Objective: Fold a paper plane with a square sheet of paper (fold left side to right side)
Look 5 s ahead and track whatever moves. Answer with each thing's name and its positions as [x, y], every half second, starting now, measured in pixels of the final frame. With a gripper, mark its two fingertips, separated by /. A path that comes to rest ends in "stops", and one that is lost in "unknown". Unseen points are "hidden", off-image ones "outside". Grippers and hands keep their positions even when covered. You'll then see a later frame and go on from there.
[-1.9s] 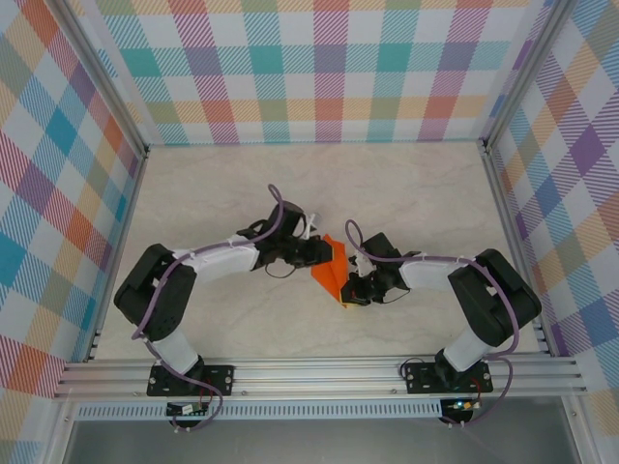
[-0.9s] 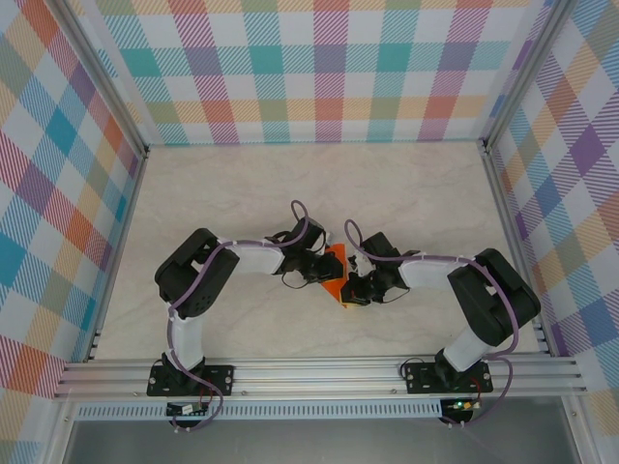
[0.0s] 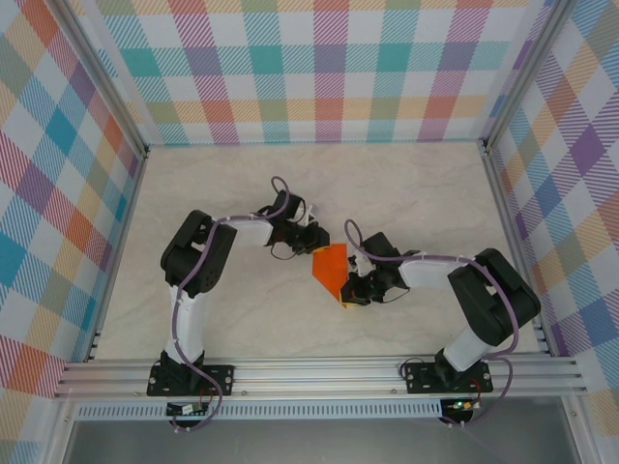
orange folded paper: [332, 271] [335, 271] [336, 271] [330, 258] [324, 245] [318, 232] [326, 231] [329, 233] [330, 239] [331, 245] [331, 250]
robot's left gripper: [327, 246]/[330, 245] [310, 232]/[318, 227] [321, 261]/[330, 257] [341, 255]/[344, 254] [334, 226]/[335, 226] [316, 211]/[317, 211] [325, 209]/[326, 208] [327, 213]/[329, 212] [316, 223]/[327, 221] [253, 227]/[281, 223] [204, 246]/[237, 234]
robot's right gripper: [342, 303]/[342, 303] [340, 292]/[351, 294] [358, 268]/[382, 271] [366, 275]/[393, 278] [357, 267]/[377, 274] [342, 256]/[348, 258] [326, 251]/[328, 252] [327, 254]/[328, 254] [330, 260]/[330, 260] [358, 254]/[358, 254] [358, 244]/[358, 244]

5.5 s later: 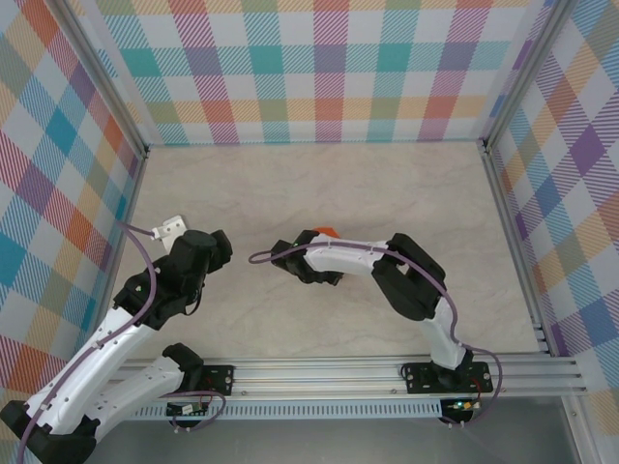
orange folded paper: [332, 255] [331, 260] [333, 264] [334, 264] [335, 266] [336, 270] [335, 277] stops
robot's left gripper: [182, 253]/[216, 237] [185, 255]/[219, 239] [224, 253]/[255, 241] [298, 258]/[317, 249] [321, 249]/[329, 246] [328, 249]/[328, 249] [329, 255]/[329, 255] [330, 256]/[330, 256] [331, 255]/[331, 255] [310, 246]/[322, 247] [305, 267]/[321, 277]
robot's right gripper: [348, 257]/[348, 257] [338, 278]/[342, 268] [328, 283]/[355, 260] [361, 260]/[388, 264] [366, 257]/[390, 263] [366, 253]/[385, 260] [348, 252]/[362, 256] [342, 255]/[352, 259] [342, 257]/[347, 259] [347, 261]/[347, 261] [344, 262]/[344, 263]

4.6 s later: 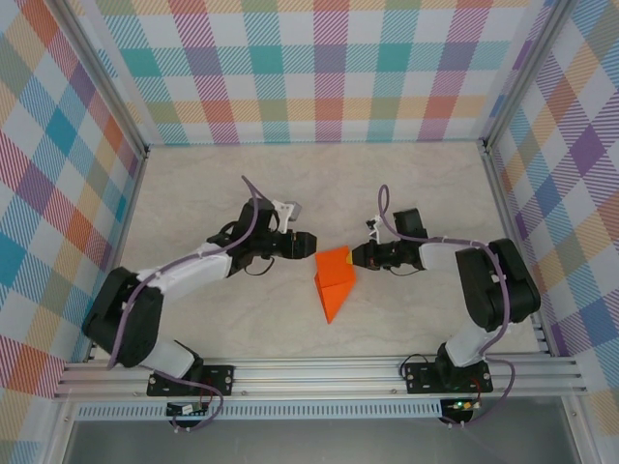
orange folded paper: [334, 279] [334, 280] [333, 284] [333, 284] [334, 283] [335, 281] [335, 275] [336, 271] [335, 265] stops
robot's left gripper: [304, 242]/[318, 245] [308, 277]/[324, 287] [328, 301]/[344, 313] [330, 299]/[342, 308] [329, 302]/[336, 307] [329, 303]/[331, 304] [336, 293]/[336, 294] [336, 287]/[336, 287] [337, 281]/[337, 281] stops
robot's right gripper: [347, 261]/[347, 261] [344, 262]/[345, 262] [347, 267]/[348, 268] [346, 266]/[347, 266] [346, 267]/[348, 268] [351, 249]/[365, 255] [363, 270]/[380, 276] [345, 269]/[360, 276] [338, 271]/[350, 277] [336, 265]/[346, 270] [335, 262]/[343, 266]

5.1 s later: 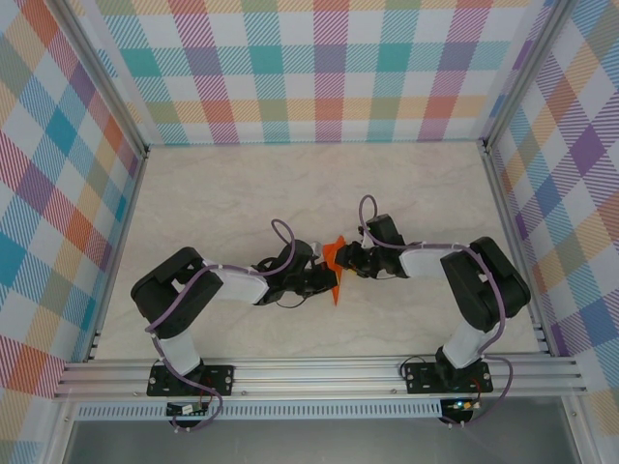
robot's left gripper: [337, 281]/[337, 281] [332, 282]/[337, 280] [314, 267]/[324, 262] [321, 262]/[328, 258] [327, 261]/[329, 259] stops
robot's right gripper: [335, 261]/[343, 266] [335, 262]/[343, 267] [335, 262]/[343, 267] [335, 262]/[343, 267] [335, 262]/[343, 267] [334, 262]/[343, 267] [338, 249]/[351, 257] [331, 233]/[348, 244] [327, 234]/[343, 246] stops

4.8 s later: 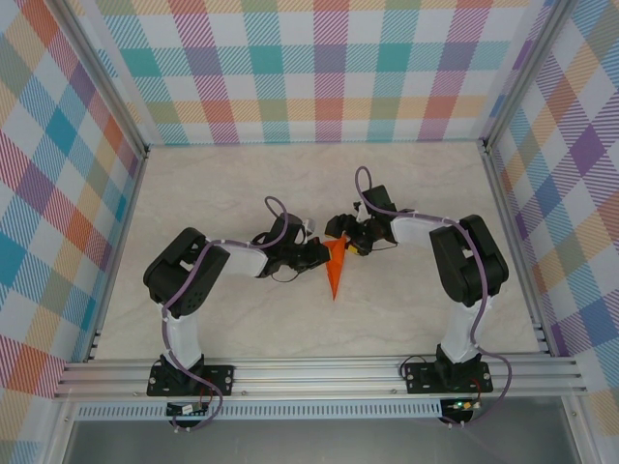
robot's left gripper: [330, 257]/[330, 257] [329, 260]/[329, 260] [329, 260]/[329, 260] [329, 260]/[329, 260] [329, 260]/[329, 260] [329, 260]/[329, 260] [322, 259]/[325, 258] [334, 266]/[337, 265] [339, 276]/[342, 276] [336, 280]/[338, 279] [334, 283]/[336, 283]
robot's right gripper: [326, 235]/[344, 247] [326, 236]/[344, 247] [335, 233]/[350, 242] [338, 253]/[340, 254] stops

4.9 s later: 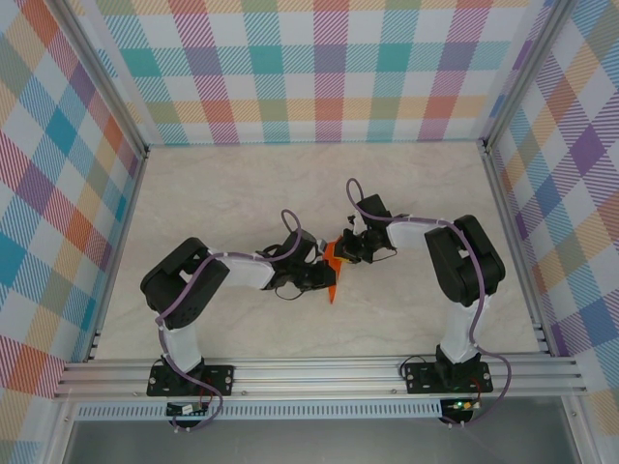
robot's right gripper: [335, 256]/[337, 257] [342, 244]/[342, 244] [336, 265]/[336, 265] [332, 259]/[333, 259] [333, 257]/[333, 257] [343, 240]/[343, 240] [351, 221]/[353, 221] [342, 246]/[344, 247] [332, 252]/[332, 252] stops

